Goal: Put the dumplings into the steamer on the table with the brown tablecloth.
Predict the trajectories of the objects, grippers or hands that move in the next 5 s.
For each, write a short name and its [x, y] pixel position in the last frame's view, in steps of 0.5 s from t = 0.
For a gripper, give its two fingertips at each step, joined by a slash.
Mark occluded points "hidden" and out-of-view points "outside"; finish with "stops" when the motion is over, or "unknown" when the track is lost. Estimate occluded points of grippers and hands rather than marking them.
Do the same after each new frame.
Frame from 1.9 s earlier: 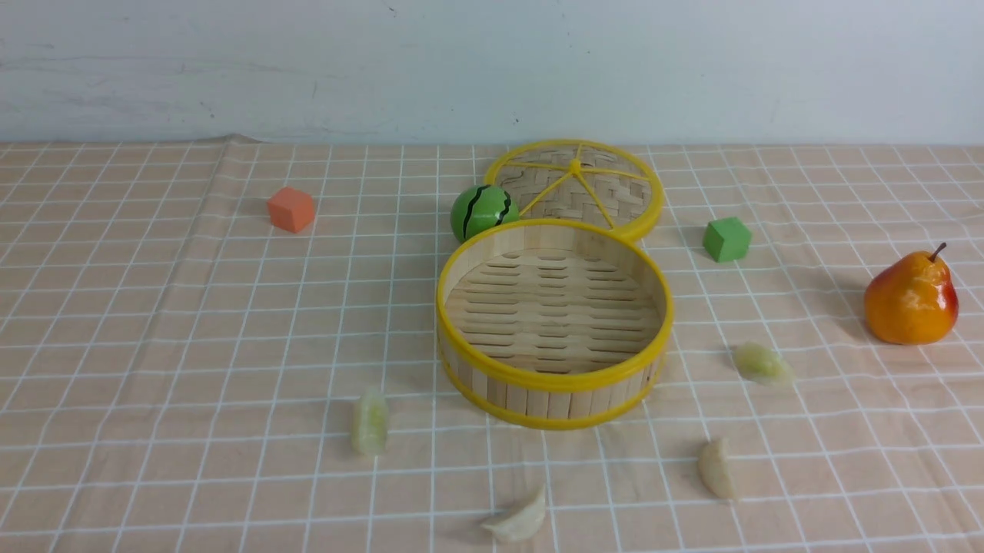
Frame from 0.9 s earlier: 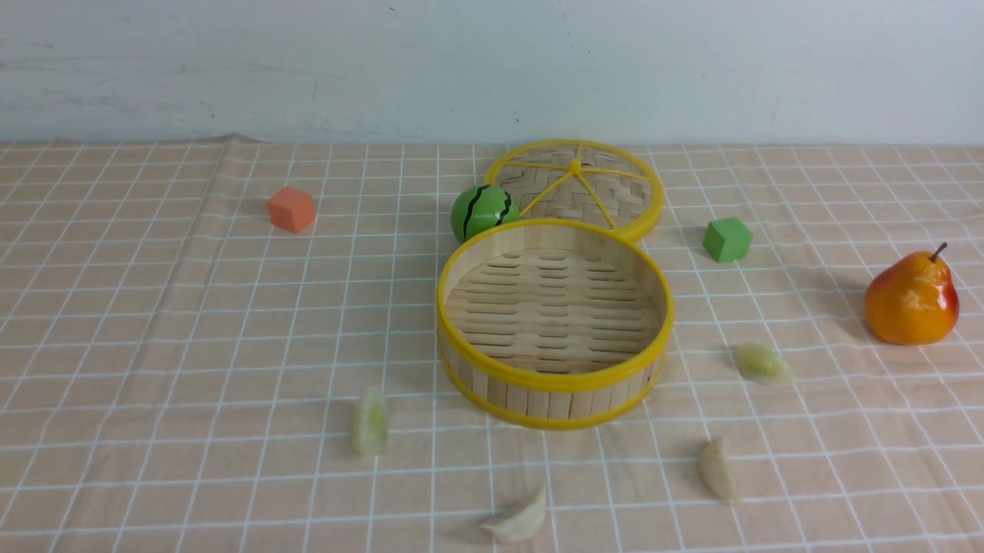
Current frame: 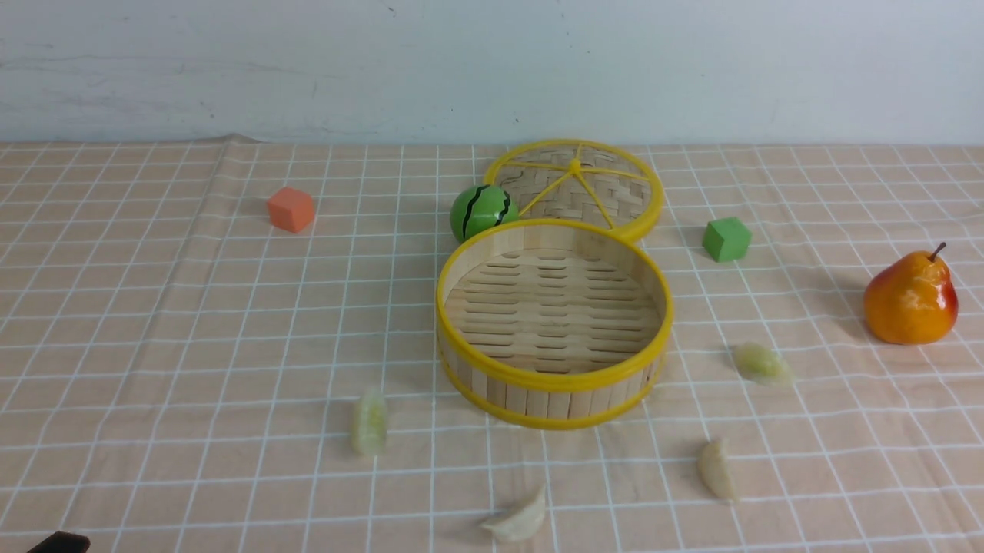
green dumpling: [369, 422] [369, 422] [369, 422] [369, 422] [365, 422] [392, 336] [531, 279] [555, 273] hidden hidden [564, 283]
white dumpling: [518, 518] [518, 518] [518, 518] [518, 518] [518, 518] [518, 518] [518, 518] [518, 518] [518, 518] [517, 518] [512, 475]
robot's left gripper: outside/[80, 547] [53, 443]/[54, 442] [100, 450]/[101, 450] [270, 407]/[341, 412] [334, 432]/[389, 436] [371, 363]/[401, 365] [546, 261]/[575, 265] [540, 276]/[598, 282] [525, 253]/[594, 282] [481, 476]/[534, 525] [501, 506]/[527, 528]
robot's right gripper: outside [974, 551]/outside [886, 490]/[887, 489] outside outside outside outside/[857, 551] outside [917, 491]/[925, 482] [918, 486]/[927, 474] [918, 487]/[929, 474]

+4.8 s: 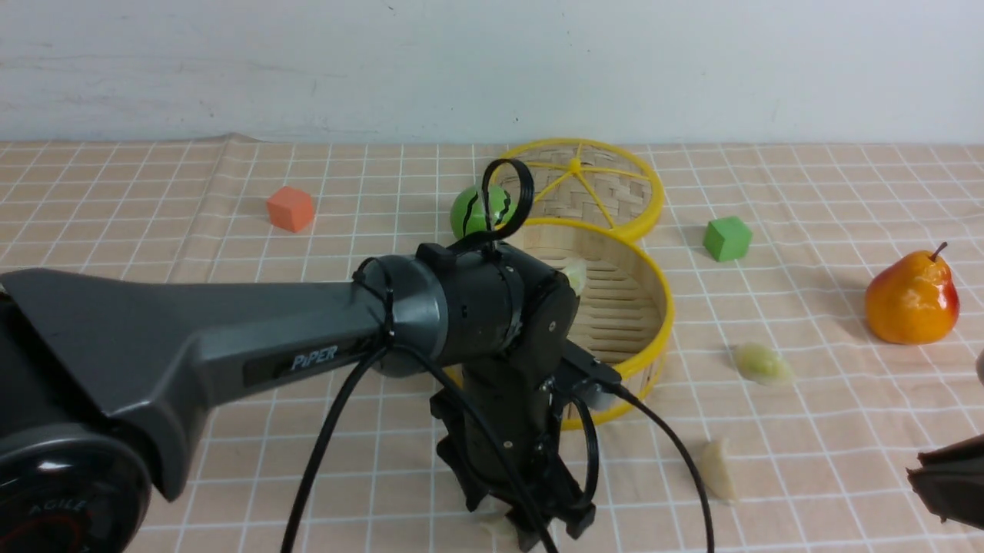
white dumpling: [515, 519] [507, 409] [500, 298] stops
white dumpling: [716, 469] [716, 469] [716, 469] [716, 469] [721, 472] [720, 466] [693, 416] [550, 331] [530, 344] stops
robot's left gripper: [490, 503]/[537, 546] [535, 367]/[565, 384] [499, 298]/[526, 304] [472, 227]/[536, 239] outside [204, 243]/[204, 243] [5, 271]/[5, 271] outside outside outside [35, 284]/[36, 284]
robot's right gripper: [918, 487]/[929, 474] [918, 487]/[930, 473] [929, 486]/[942, 471] [969, 440]/outside [776, 483]/[800, 473] [687, 472]/[752, 455] [685, 416]/[702, 410] [530, 347]/[546, 340] [559, 310]/[622, 275] [740, 365]/[788, 345] [741, 376]/[775, 360]

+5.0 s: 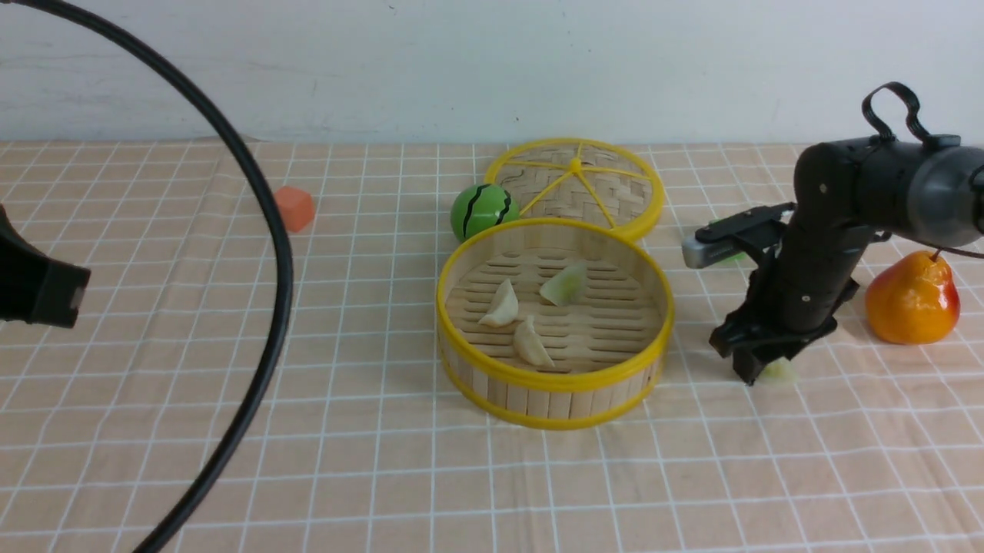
green dumpling: [769, 364] [660, 280] [587, 335] stops
robot's left gripper: [35, 284]/[36, 284] [8, 272]/[9, 272] outside outside outside outside outside outside outside outside outside
robot's right gripper: [741, 376]/[775, 360] [642, 276]/[666, 265] [559, 333]/[591, 320] [606, 215]/[639, 203] [845, 222]/[845, 222] outside outside outside outside stops

